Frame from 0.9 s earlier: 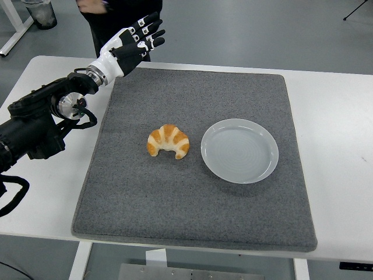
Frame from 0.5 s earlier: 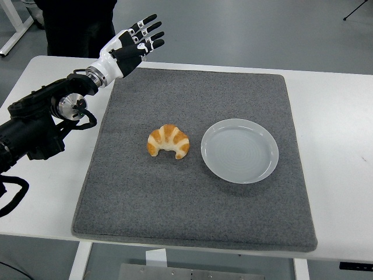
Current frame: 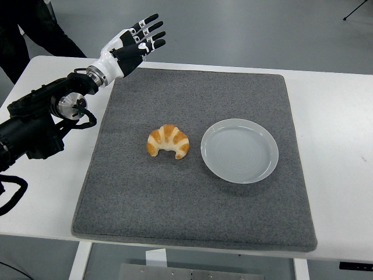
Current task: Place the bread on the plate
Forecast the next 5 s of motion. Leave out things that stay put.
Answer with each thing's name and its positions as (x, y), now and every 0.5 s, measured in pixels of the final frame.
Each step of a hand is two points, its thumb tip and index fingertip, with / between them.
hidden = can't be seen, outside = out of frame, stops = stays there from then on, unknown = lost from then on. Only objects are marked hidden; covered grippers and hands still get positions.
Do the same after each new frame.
croissant: (168, 141) (168, 141) (168, 141) (168, 141) (169, 140) (172, 140) (170, 134) (159, 104) (167, 67) (225, 76) (244, 140)
black and white robot hand: (165, 42)/(158, 16) (163, 43)/(159, 14) (165, 55)/(176, 16) (152, 125)/(174, 81) (163, 147)/(183, 106) (176, 147)/(189, 109) (176, 140)/(183, 122) (165, 109)/(171, 91) (173, 73)/(180, 53) (229, 85)/(243, 66) (249, 147)/(260, 131)

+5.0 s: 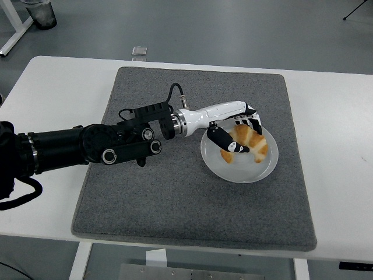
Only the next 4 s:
croissant: (245, 143) (232, 148) (228, 143) (228, 139) stops
black and white robot hand: (249, 150)/(261, 134) (238, 154)/(249, 139) (233, 149)/(245, 132) (232, 152)/(248, 117) (236, 132)/(250, 86) (219, 65)/(219, 20) (180, 19)/(171, 0) (149, 16)/(135, 0) (147, 22)/(136, 3)

